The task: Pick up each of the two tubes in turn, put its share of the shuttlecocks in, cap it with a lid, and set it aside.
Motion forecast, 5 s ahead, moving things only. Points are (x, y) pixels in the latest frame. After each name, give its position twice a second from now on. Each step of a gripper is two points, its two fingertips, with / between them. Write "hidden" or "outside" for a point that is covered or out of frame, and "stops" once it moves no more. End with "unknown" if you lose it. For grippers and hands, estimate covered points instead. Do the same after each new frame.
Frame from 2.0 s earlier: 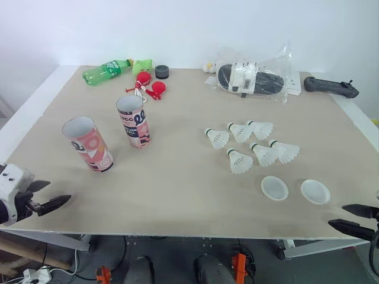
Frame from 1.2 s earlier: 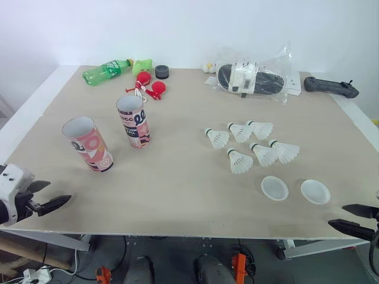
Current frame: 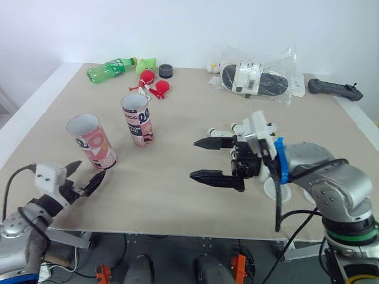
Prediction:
pink shuttlecock tube: (92, 143) (94, 141) (96, 139) (113, 149) (133, 159) (142, 163) (144, 163) (146, 163) (149, 162) stops
white shuttlecock: (242, 161) (243, 161) (244, 162) (243, 161) (242, 160) (242, 160) (242, 160) (232, 158) (189, 153) (171, 154) (164, 156)
white shuttlecock: hidden hidden hidden hidden (288, 151) (290, 152) (293, 152) (294, 153) (296, 153) hidden hidden
left gripper: (82, 161)/(105, 171) (89, 153)/(113, 161) (95, 145)/(121, 150) (110, 154)/(127, 167) (126, 165)/(133, 186) (132, 167)/(137, 188) (134, 167)/(139, 188) (136, 167)/(141, 187) (139, 166)/(144, 186) stops
right gripper: (189, 175)/(193, 144) (184, 174)/(189, 142) (179, 172)/(184, 141) (204, 175)/(217, 150) (228, 176)/(249, 160) (216, 170)/(239, 159) (226, 161)/(239, 156) (222, 159)/(227, 156) (183, 162)/(185, 157) (176, 163)/(182, 142) (193, 160)/(207, 136)

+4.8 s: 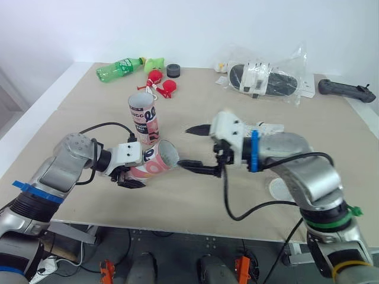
pink shuttlecock tube: (151, 162) (151, 162) (151, 161) (150, 161) (149, 161) (150, 161) (150, 161) (154, 162) (157, 161) (160, 161) (161, 161)
white shuttlecock: hidden (226, 137) (224, 137) (216, 132) (198, 117) (184, 131) (170, 147) (168, 153) (170, 154) (172, 154) (174, 155)
white shuttlecock: hidden (275, 156) (274, 156) (274, 156) hidden (275, 157) hidden (281, 157) (282, 158) (284, 159) (281, 159)
white shuttlecock: hidden (297, 153) (297, 152) (297, 152) (297, 153) hidden (298, 153) hidden (306, 155) (310, 156) (315, 153)
white round plastic lid: (283, 190) (283, 190) (283, 190) (282, 190) (282, 190) (283, 190) (284, 190) (288, 193) (291, 194) (293, 195) (295, 196)
left gripper: (141, 166)/(146, 186) (141, 166)/(146, 185) (141, 166)/(147, 185) (141, 166)/(147, 185) (140, 166)/(146, 186) (141, 166)/(147, 186) (141, 166)/(147, 186) (145, 166)/(151, 186) (149, 166)/(154, 185) (151, 166)/(157, 186) (152, 166)/(158, 186)
right gripper: (176, 163)/(185, 131) (217, 156)/(240, 142) (210, 144)/(226, 135) (200, 133)/(210, 127) (184, 122)/(188, 118) (174, 142)/(178, 137) (166, 159)/(168, 154) (210, 148)/(223, 129) (262, 165)/(287, 154) (262, 165)/(287, 156) (261, 161)/(278, 155)

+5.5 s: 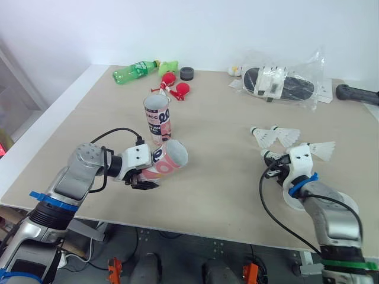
white shuttlecock: (275, 159) (241, 131) (197, 145) (182, 154) (177, 156) hidden (177, 157) hidden hidden (179, 157) (180, 156)
white shuttlecock: (320, 150) hidden (326, 152) (324, 152) (324, 152) (323, 152) (324, 153) (325, 154) (323, 153) (326, 154) (329, 155)
white round plastic lid: (297, 197) (299, 198) (302, 201) (302, 201) (302, 201) hidden (303, 203) hidden hidden hidden (304, 204)
right gripper: (264, 158)/(270, 156) (229, 139)/(233, 136) (188, 157)/(191, 153) (187, 155)/(186, 141) (185, 153)/(182, 141) (171, 164)/(170, 161) (169, 162)/(167, 159) (169, 162)/(167, 158) (166, 167)/(165, 164) (168, 158)/(167, 155) (171, 154)/(169, 150)

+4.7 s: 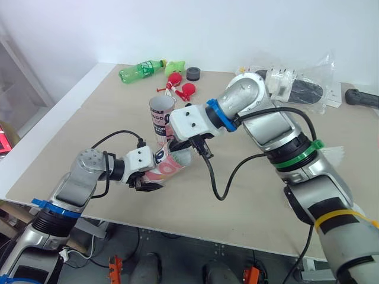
pink shuttlecock tube: (166, 163) (168, 162) (184, 156) (206, 151) (204, 156) stops
white shuttlecock: (179, 157) (180, 156) (191, 143) (208, 136) (206, 143) (205, 147) (204, 147) (205, 147) (205, 148) hidden (205, 148)
white shuttlecock: (327, 154) (330, 156) (339, 159) hidden (330, 155) (329, 156) stops
white round plastic lid: hidden (304, 204) (312, 209) (307, 205) (305, 205) (304, 205) (273, 165) (226, 136) (207, 140) stops
left gripper: (158, 167)/(163, 186) (159, 166)/(165, 186) (179, 164)/(188, 183) (207, 157)/(220, 173) (205, 160)/(219, 176) stops
right gripper: (170, 151)/(169, 147) (172, 156)/(170, 151) (256, 144)/(253, 131) (312, 189)/(303, 160) (303, 199)/(297, 176) (298, 199)/(295, 188) (266, 153)/(266, 148) (218, 124)/(218, 118) (199, 129)/(198, 124) stops

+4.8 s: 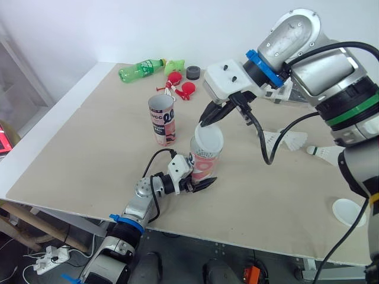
pink shuttlecock tube: (205, 159) (206, 159) (206, 160) (206, 159) (206, 159) (205, 159) (204, 159) (203, 158) (199, 159) (194, 160) (189, 157)
white shuttlecock: (327, 154) (327, 154) (328, 154) (328, 154) (327, 154) (327, 154) (327, 154) hidden hidden (315, 150) (312, 150)
white round plastic lid: (209, 137) (209, 141) (209, 144) (209, 145) (208, 145) (207, 144) (206, 145) (204, 144) (200, 144) (196, 145) (191, 143)
left gripper: (204, 162)/(217, 177) (205, 162)/(218, 178) (205, 163)/(218, 178) (205, 163)/(218, 178) (205, 162)/(218, 178) (204, 162)/(217, 177) (204, 162)/(217, 177) (203, 162)/(216, 177) (196, 163)/(207, 183) (184, 166)/(194, 189) (167, 168)/(177, 192)
right gripper: (201, 127)/(199, 122) (201, 131)/(199, 127) (201, 136)/(199, 131) (201, 141)/(198, 137) (200, 146)/(198, 142) (199, 151)/(197, 148) (197, 148)/(195, 144) (217, 150)/(219, 132) (207, 169)/(217, 148) (190, 182)/(207, 163) (180, 181)/(198, 164)

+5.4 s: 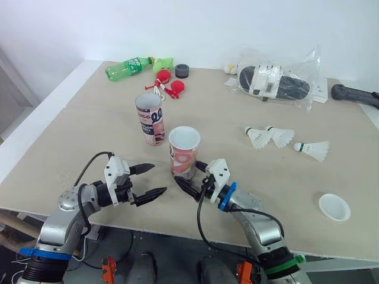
pink shuttlecock tube: (184, 153) (193, 147) (231, 139) (356, 127) hidden (377, 188) (377, 190) (377, 193) stops
white shuttlecock: (313, 150) (317, 151) (319, 152) (318, 151) (317, 149) (317, 149) (319, 150) (322, 152) stops
white round plastic lid: (184, 138) (195, 131) (238, 121) (375, 103) hidden hidden hidden hidden hidden hidden hidden
left gripper: (155, 166)/(167, 188) (155, 155)/(169, 177) (170, 143)/(184, 166) (232, 131)/(246, 158) (252, 137)/(266, 166) (250, 139)/(265, 168) (218, 140)/(236, 163) (179, 141)/(199, 157) (140, 141)/(163, 151) (145, 135)/(169, 143) (151, 129)/(174, 135)
right gripper: (174, 177)/(192, 160) (181, 171)/(198, 157) (213, 161)/(234, 152) (333, 150)/(360, 150) (375, 178)/(378, 172) (368, 184)/(378, 177) (324, 179)/(338, 168) (271, 172)/(288, 155) (219, 166)/(237, 143) (211, 166)/(229, 143) (203, 166)/(221, 144)

